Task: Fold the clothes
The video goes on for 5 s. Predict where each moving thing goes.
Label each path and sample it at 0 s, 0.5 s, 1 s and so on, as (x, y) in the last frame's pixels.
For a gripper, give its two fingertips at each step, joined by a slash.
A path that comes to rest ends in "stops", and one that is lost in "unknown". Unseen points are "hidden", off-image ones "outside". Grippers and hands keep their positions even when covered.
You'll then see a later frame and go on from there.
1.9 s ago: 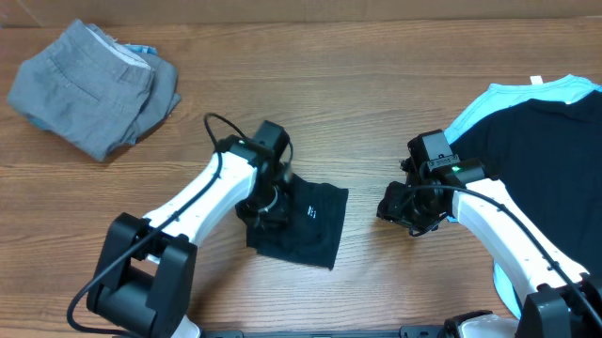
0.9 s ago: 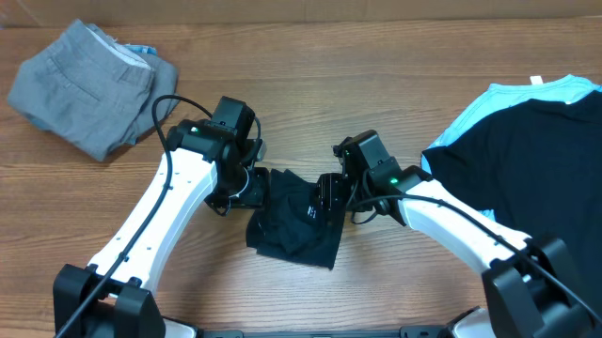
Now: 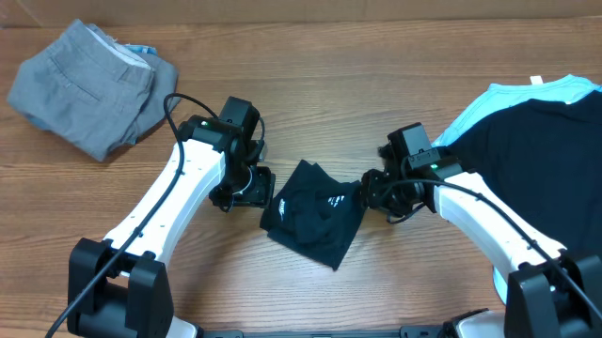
robot's right gripper: (350, 202)/(367, 206) (306, 228)/(324, 231) (315, 226)/(331, 231) (338, 235)/(338, 236) (367, 241)/(385, 245) (335, 189)/(355, 191) (353, 188)/(353, 188) (361, 177)/(380, 181) (369, 185)/(369, 185) (366, 181)/(386, 186) (371, 190)/(371, 190)

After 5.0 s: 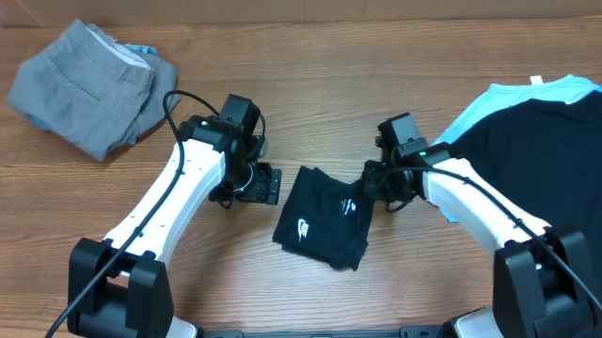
black Nike garment: (325, 218) (325, 218) (338, 214) (343, 213) (349, 212) (351, 211) (351, 211) (351, 211) (353, 211) (356, 209) (260, 139)
robot's left gripper: (237, 197)/(276, 199) (237, 196)/(279, 197) (237, 196)/(279, 197) (237, 196)/(279, 197) (238, 194)/(280, 195) (239, 195)/(282, 196) (275, 200)/(312, 195) (312, 241)/(346, 229) (322, 242)/(348, 217) (336, 225)/(339, 223) (303, 213)/(304, 213)
robot's right gripper: (371, 190)/(371, 190) (357, 194)/(367, 195) (387, 201)/(389, 202) (388, 201)/(397, 204) (373, 181)/(390, 190) (401, 211)/(401, 211) (389, 201)/(389, 201) (379, 187)/(379, 187) (380, 198)/(380, 199) (380, 201)/(380, 201) (391, 187)/(392, 187)

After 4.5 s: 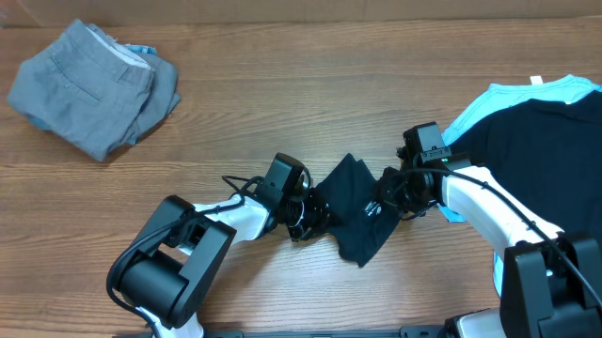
black Nike garment: (356, 209) (260, 139) (165, 68) (101, 56) (86, 54) (99, 39) (93, 67) stops
robot's left gripper: (336, 225)/(339, 223) (303, 213)/(304, 213) (183, 63)/(184, 62) (80, 57)/(83, 56) (63, 54)/(64, 54) (116, 21)/(117, 20) (53, 102)/(65, 75) (23, 56)/(59, 41) (156, 163)/(221, 187) (128, 189)/(197, 205) (126, 189)/(196, 204)
robot's right gripper: (380, 201)/(380, 201) (391, 187)/(392, 187) (396, 179)/(396, 179) (398, 189)/(398, 189) (401, 191)/(401, 191) (403, 194)/(403, 194) (405, 200)/(405, 200) (409, 188)/(409, 188) (425, 170)/(458, 166) (414, 182)/(463, 176) (419, 170)/(469, 162)

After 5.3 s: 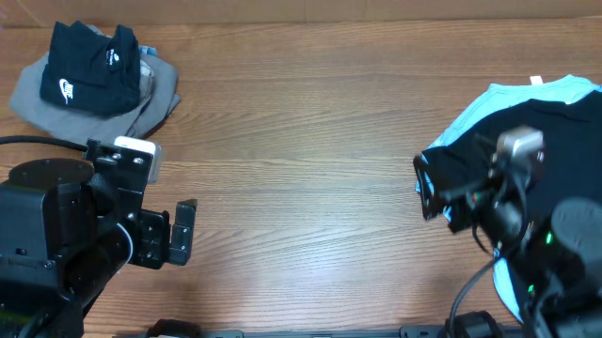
robot's left gripper: (125, 190)/(195, 204) (125, 190)/(195, 205) (125, 190)/(195, 205) (125, 190)/(195, 205) (125, 190)/(195, 205) (125, 190)/(195, 205) (121, 226)/(188, 236) (148, 197)/(208, 208) (173, 198)/(226, 211) (182, 200)/(231, 213) (182, 200)/(231, 213)
robot's right gripper: (418, 166)/(474, 144) (411, 219)/(462, 196) (398, 213)/(445, 192) (392, 216)/(437, 195) stops

